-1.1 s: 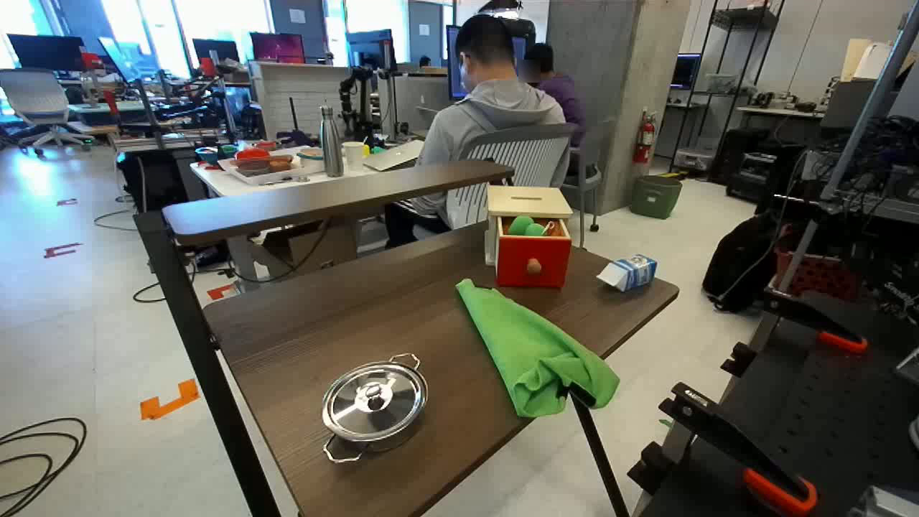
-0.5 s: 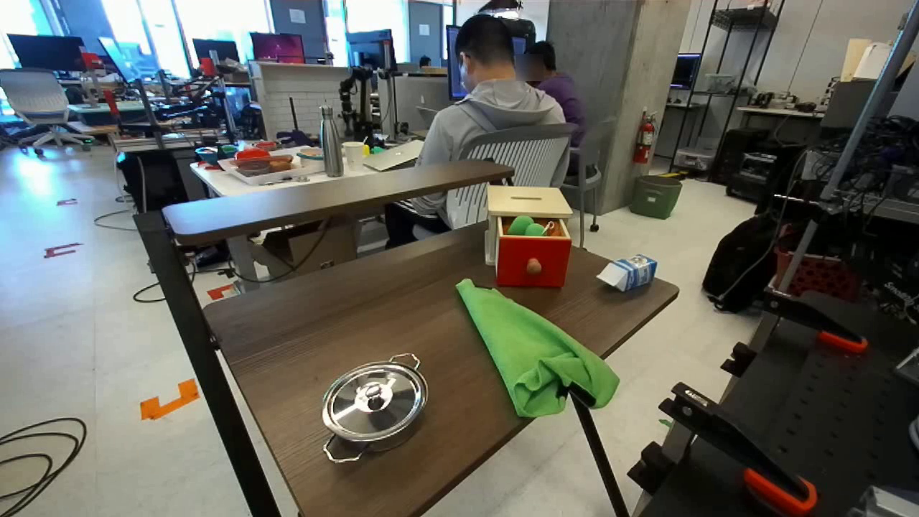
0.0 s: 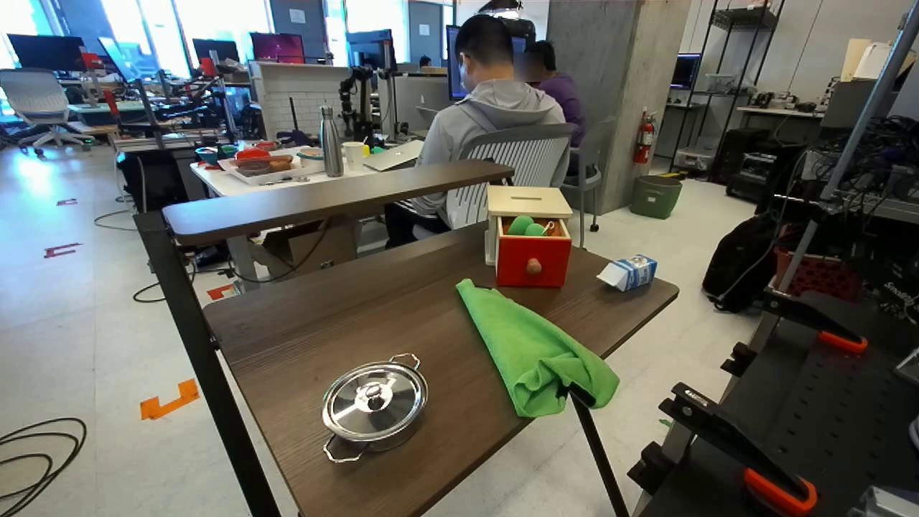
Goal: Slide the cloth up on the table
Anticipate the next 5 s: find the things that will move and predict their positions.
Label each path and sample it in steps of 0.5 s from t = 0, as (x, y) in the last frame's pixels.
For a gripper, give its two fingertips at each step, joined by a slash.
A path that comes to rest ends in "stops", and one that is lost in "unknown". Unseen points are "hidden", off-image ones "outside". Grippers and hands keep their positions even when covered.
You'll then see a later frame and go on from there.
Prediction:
green cloth: (537, 352) (537, 352) (537, 352) (537, 352) (537, 352) (537, 352) (535, 351) (521, 345) (491, 333) (452, 320) (419, 314)
gripper: outside outside (854, 44)/(850, 61) (728, 145)/(723, 171) (636, 240)/(627, 277) (585, 299)/(577, 343) (554, 319)/(543, 364) (530, 328)/(518, 372) (501, 317)/(486, 360) (461, 305)/(442, 344) (429, 299)/(407, 339)

